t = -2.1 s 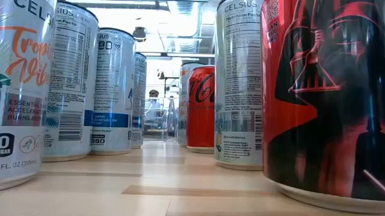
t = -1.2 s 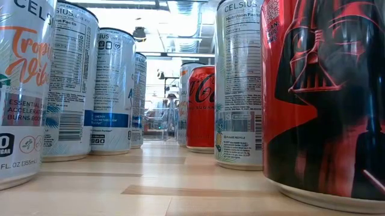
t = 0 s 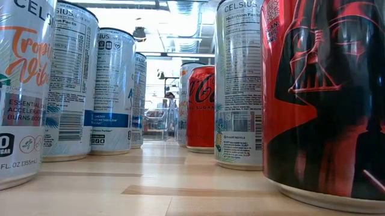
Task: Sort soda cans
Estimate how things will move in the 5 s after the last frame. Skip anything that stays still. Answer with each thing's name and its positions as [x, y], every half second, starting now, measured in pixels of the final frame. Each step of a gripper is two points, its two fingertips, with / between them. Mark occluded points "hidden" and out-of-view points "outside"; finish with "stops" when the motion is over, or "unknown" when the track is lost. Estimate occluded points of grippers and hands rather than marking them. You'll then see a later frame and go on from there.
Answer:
white and blue Celsius Arctic Vibe can: [128, 100] [128, 100] [128, 100] [128, 100] [128, 100] [128, 100] [128, 100] [128, 100] [137, 100] [150, 101] [161, 102]
robot's left gripper: [97, 56]/[97, 56] [82, 43]/[82, 43] [85, 43]/[85, 43] [96, 51]/[95, 50] [101, 60]/[90, 48] [105, 45]/[89, 28] [116, 67]/[103, 58] [127, 71]/[114, 58] [141, 72]/[122, 63] [163, 81]/[146, 70] [178, 81]/[169, 73]
robot's right gripper: [319, 59]/[316, 61] [322, 17]/[319, 20] [313, 24]/[311, 27] [297, 68]/[297, 70] [297, 66]/[296, 69] [319, 13]/[309, 29] [306, 21]/[297, 41] [295, 26]/[286, 51] [276, 37]/[275, 59] [269, 36]/[268, 56] [272, 54]/[271, 71]

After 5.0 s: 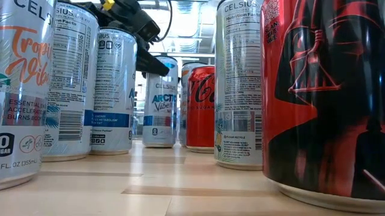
white and blue Celsius Arctic Vibe can: [161, 102] [157, 92] [151, 59] [148, 62] [144, 96] [143, 112] stops
robot's left gripper: [178, 81]/[169, 73] [172, 71]/[169, 61] [162, 43]/[163, 33] [155, 45]/[160, 41] [148, 84]/[154, 82] [147, 101]/[154, 100] [146, 98]/[154, 97] [135, 76]/[144, 74] [138, 57]/[141, 47] [127, 53]/[121, 35] [91, 24]/outside
robot's right gripper: [272, 54]/[271, 71] [273, 56]/[271, 70] [273, 57]/[271, 71] [275, 65]/[274, 79] [274, 63]/[273, 77] [274, 63]/[273, 77] [273, 62]/[273, 77] [271, 55]/[271, 71] [270, 51]/[270, 67] [272, 48]/[270, 66] [270, 57]/[271, 73]

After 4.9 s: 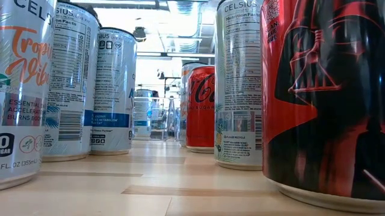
slim white Celsius can: hidden hidden hidden hidden hidden hidden hidden [135, 34] [154, 60] [164, 86] [165, 97]
robot's left gripper: [100, 27]/outside [22, 3]/outside outside outside [28, 56]/outside [66, 53]/[42, 34] [91, 31]/[83, 16] [128, 22]/[133, 14] [159, 53]/[164, 50] [167, 74]/[173, 74] [166, 91]/[171, 90]
robot's right gripper: [271, 51]/[270, 68] [266, 67]/[270, 82] [265, 64]/[270, 81] [265, 65]/[270, 81] [267, 61]/[270, 79] [269, 59]/[271, 77] [269, 60]/[271, 78] [270, 64]/[273, 81] [273, 74]/[276, 89] [275, 79]/[279, 93] [277, 82]/[280, 95]

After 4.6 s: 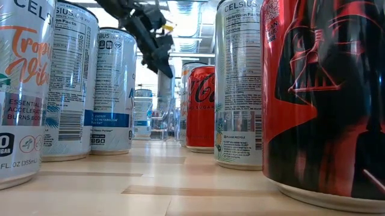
slim white Celsius can: [165, 91] [164, 99] [163, 107] [162, 115] stops
robot's left gripper: [167, 80]/[172, 79] [166, 96]/[171, 95] [165, 101]/[171, 100] [164, 100]/[170, 99] [153, 69]/[160, 68] [140, 44]/[145, 38] [129, 48]/[129, 39] [127, 71]/[125, 63] [121, 43]/[108, 30] [137, 38]/[117, 16] [134, 22]/outside
robot's right gripper: [276, 81]/[279, 94] [277, 81]/[280, 95] [278, 79]/[281, 94] [278, 78]/[280, 94] [277, 78]/[280, 93] [274, 69]/[275, 86] [270, 48]/[269, 69] [260, 62]/[260, 81] [258, 69]/[259, 86] stops

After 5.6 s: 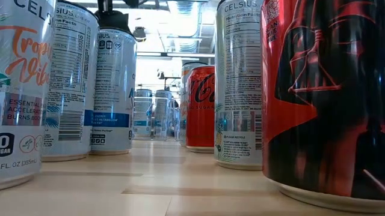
white Celsius can with blue band: [112, 91] [112, 91] [112, 91] [113, 91] [115, 91] [117, 91] [121, 60] [130, 38] [135, 58] [141, 80] [142, 92]
white Celsius can with barcode and nutrition label: [66, 81] [66, 81] [66, 81] [65, 81] [60, 80] [54, 80] stops
robot's left gripper: [131, 45]/[135, 12] [118, 59]/[123, 32] [119, 62]/[122, 39] [120, 60]/[122, 34] [117, 83]/[115, 68] [119, 81]/[118, 71] [117, 46]/[121, 32] [126, 33]/[133, 25] [132, 49]/[140, 45] [141, 75]/[149, 74] [136, 87]/[144, 86]
robot's right gripper: [258, 71]/[261, 90] [263, 68]/[263, 88] [263, 68]/[263, 88] [263, 68]/[263, 88] [265, 67]/[264, 88] [265, 67]/[264, 88] [265, 67]/[264, 88] [265, 67]/[264, 88] [264, 68]/[264, 89] [266, 74]/[266, 93] [270, 71]/[268, 92]

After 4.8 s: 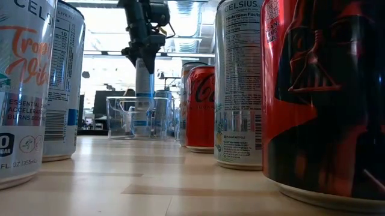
white Celsius can with blue band: [144, 85] [136, 106] [138, 112] stops
robot's left gripper: [143, 77]/[151, 76] [133, 97]/[141, 95] [135, 101]/[144, 100] [136, 101]/[147, 99] [133, 84]/[144, 82] [116, 65]/[126, 62] [112, 51]/[115, 42] [124, 48]/[126, 40] [128, 31]/[119, 16] [108, 28]/[83, 11] [76, 15]/outside

